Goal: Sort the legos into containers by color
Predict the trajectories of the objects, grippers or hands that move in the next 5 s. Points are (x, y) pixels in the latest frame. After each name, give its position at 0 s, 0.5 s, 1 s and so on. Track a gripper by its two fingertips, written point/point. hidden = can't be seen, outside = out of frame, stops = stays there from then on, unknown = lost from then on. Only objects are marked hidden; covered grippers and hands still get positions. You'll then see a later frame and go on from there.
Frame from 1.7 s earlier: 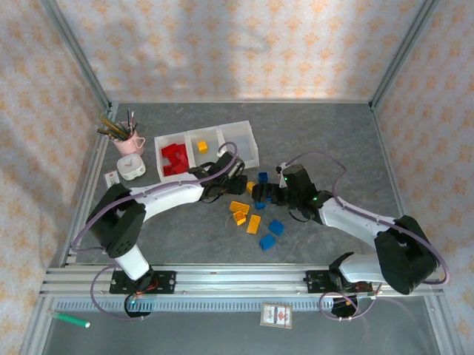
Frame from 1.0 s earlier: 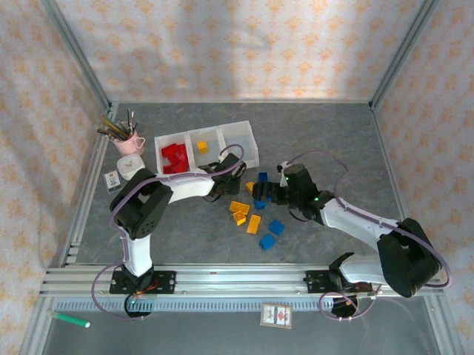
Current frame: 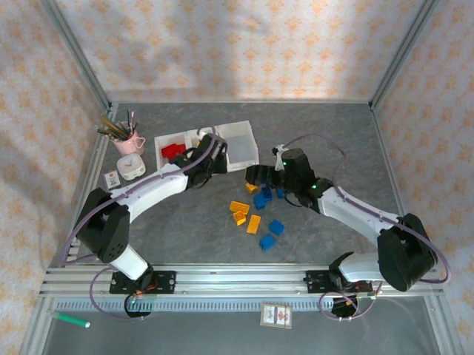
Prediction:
robot's left gripper: (214, 157)/(221, 155) (209, 146)/(218, 143) (205, 141)/(218, 137) (227, 170)/(245, 165) (240, 186)/(258, 180) (244, 182)/(259, 177) (247, 185)/(258, 181) (250, 183)/(255, 181) (240, 174)/(245, 172) (206, 145)/(211, 143) (203, 140)/(216, 136)
robot's right gripper: (244, 181)/(263, 181) (240, 177)/(259, 178) (245, 172)/(265, 173) (259, 179)/(278, 183) (272, 190)/(291, 197) (272, 190)/(290, 196) (272, 190)/(289, 197) (271, 190)/(288, 197) (264, 186)/(282, 190) (254, 186)/(272, 190) (253, 183)/(271, 186)

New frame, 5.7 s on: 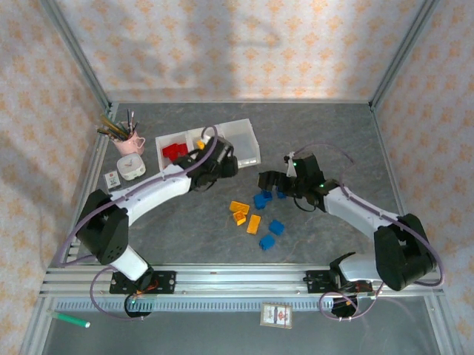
long yellow lego brick: (239, 208) hidden hidden hidden hidden hidden hidden hidden hidden hidden (209, 147)
robot's left gripper: (216, 163)/(232, 160) (231, 201)/(251, 201) (231, 203)/(254, 204) (232, 201)/(253, 201) (232, 202)/(248, 202) (222, 183)/(238, 181) (198, 142)/(213, 136) (197, 140)/(217, 133) (194, 140)/(215, 133) (216, 187)/(239, 187) (229, 210)/(252, 214)
robot's right gripper: (256, 189)/(275, 193) (262, 201)/(281, 206) (265, 199)/(284, 205) (267, 199)/(285, 205) (266, 198)/(285, 204) (263, 189)/(280, 194) (248, 181)/(265, 185) (247, 181)/(264, 186) (248, 182)/(266, 186) (257, 200)/(276, 204) (259, 203)/(278, 207)

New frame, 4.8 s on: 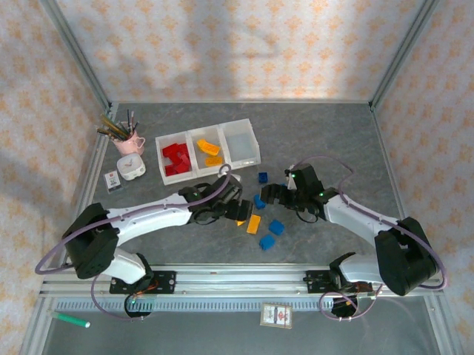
small yellow lego brick: (239, 218) hidden hidden hidden hidden hidden hidden (208, 141) stops
robot's left gripper: (226, 201)/(249, 204) (230, 214)/(249, 215) (235, 212)/(246, 212) (227, 187)/(238, 186) (203, 132)/(213, 129) (198, 132)/(213, 128) (196, 129)/(216, 123) (230, 181)/(252, 182) (243, 215)/(263, 218) (246, 217)/(261, 220) (247, 216)/(255, 218)
robot's right gripper: (259, 203)/(278, 208) (259, 203)/(278, 208) (260, 202)/(279, 207) (254, 190)/(272, 194) (243, 179)/(260, 183) (243, 179)/(260, 182) (247, 175)/(264, 179) (264, 192)/(282, 198) (270, 203)/(289, 210) stops

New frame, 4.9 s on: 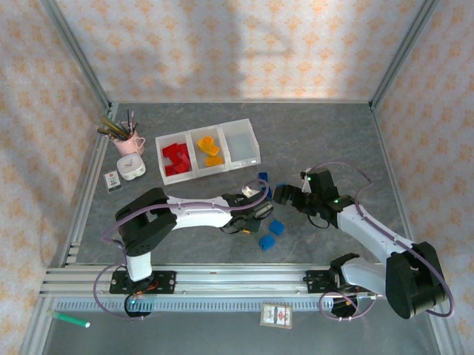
long yellow lego brick: (249, 223) hidden hidden hidden (207, 158) (207, 158) (207, 158) (207, 158) (207, 158) hidden (207, 158)
blue lego brick: (263, 177) (263, 177) (263, 177) (263, 177) (263, 177) (263, 177) hidden hidden hidden hidden (239, 152)
robot's left gripper: (247, 217)/(255, 218) (236, 191)/(244, 191) (206, 149)/(214, 148) (199, 143)/(213, 141) (211, 141)/(228, 139) (240, 172)/(259, 170) (255, 176)/(274, 173) (259, 173)/(270, 171) (257, 172)/(264, 171) (240, 132)/(247, 130) (234, 131)/(247, 129)
robot's right gripper: (271, 203)/(290, 210) (264, 191)/(282, 196) (257, 179)/(273, 184) (256, 180)/(274, 185) (258, 178)/(277, 183) (268, 178)/(289, 184) (277, 184)/(297, 192) (276, 183)/(296, 191) (276, 183)/(295, 191) (271, 174)/(288, 182) (272, 174)/(290, 182)

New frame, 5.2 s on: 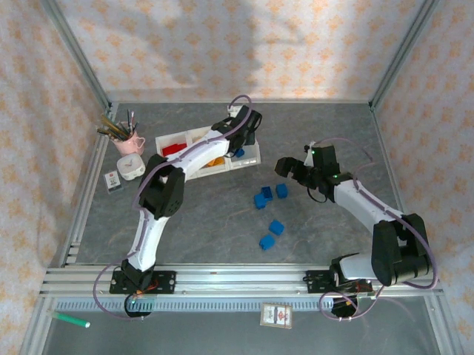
blue lego brick: (281, 192) (281, 192) (281, 192) hidden hidden hidden hidden hidden (243, 140) stops
robot's left gripper: (233, 132)/(247, 129) (235, 155)/(256, 153) (233, 180)/(257, 178) (234, 180)/(258, 176) (232, 178)/(257, 174) (211, 170)/(235, 162) (195, 169)/(217, 158) (196, 170)/(219, 160) (206, 178)/(229, 169) (212, 183)/(235, 174) (213, 184)/(236, 176)
robot's right gripper: (273, 173)/(291, 181) (271, 182)/(292, 188) (268, 196)/(288, 199) (271, 199)/(285, 201) (274, 195)/(280, 195) (248, 169)/(254, 168) (230, 145)/(239, 144) (234, 153)/(247, 151) (251, 178)/(269, 177) (253, 185)/(272, 187) (256, 193)/(272, 194)

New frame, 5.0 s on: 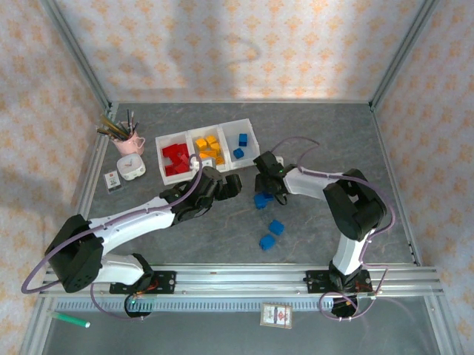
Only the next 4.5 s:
blue lego brick: (267, 195) (272, 197) (272, 198) (259, 168) (243, 145) (237, 143) stops
robot's left gripper: (213, 184)/(236, 175) (214, 185)/(237, 177) (214, 185)/(237, 177) (209, 180)/(232, 170) (193, 170)/(215, 159) (191, 169)/(213, 158) (194, 175)/(215, 164) (206, 193)/(228, 184) stops
robot's right gripper: (256, 193)/(272, 194) (263, 197)/(272, 197) (264, 197)/(271, 197) (250, 163)/(256, 163) (233, 137)/(238, 137) (227, 139)/(240, 137) (240, 156)/(259, 155) (249, 204)/(269, 203) (250, 213)/(264, 211) (252, 209)/(259, 207)

